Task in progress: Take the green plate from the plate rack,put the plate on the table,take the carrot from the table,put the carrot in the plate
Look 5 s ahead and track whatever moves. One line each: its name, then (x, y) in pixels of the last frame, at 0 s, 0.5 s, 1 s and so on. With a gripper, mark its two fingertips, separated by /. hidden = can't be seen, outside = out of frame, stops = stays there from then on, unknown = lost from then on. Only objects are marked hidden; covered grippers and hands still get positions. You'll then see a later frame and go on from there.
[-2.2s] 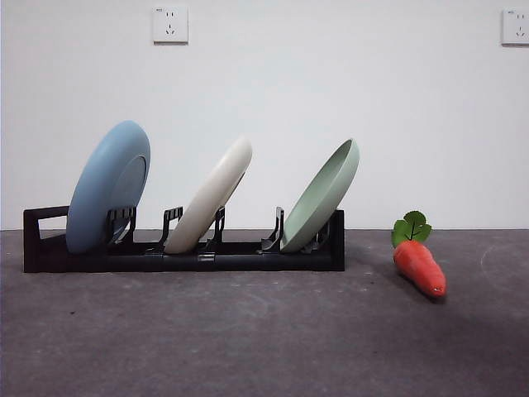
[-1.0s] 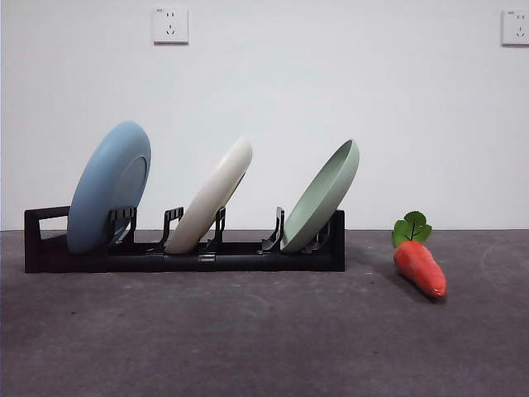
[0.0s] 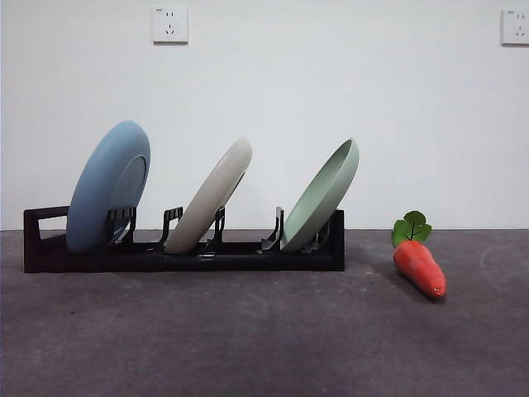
green plate: (320, 196) (320, 196) (320, 196) (322, 194) (325, 164) (304, 53) (184, 72) (198, 248) (212, 300) stops
left gripper: outside (313, 83)/(375, 70) (324, 168)/(383, 169) (354, 172)/(360, 168) (356, 138)/(361, 134) (360, 14)/(365, 10) outside (220, 250)/(223, 266) (240, 297)/(224, 330) (263, 283)/(213, 337) outside

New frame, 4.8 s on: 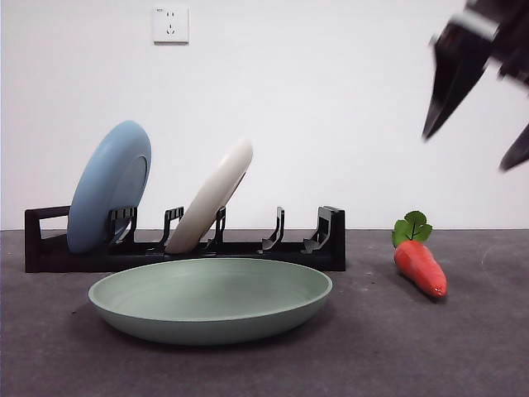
orange carrot with green leaves: (418, 257) (418, 257) (429, 261) (380, 153) (236, 230) (222, 279) (215, 278) stops
right gripper: (425, 139)/(502, 170) (377, 248)/(447, 252) (395, 268)/(435, 262) (344, 164)/(385, 156) (196, 240)/(242, 230) (182, 269)/(239, 266) (179, 162)/(274, 191) outside outside outside outside

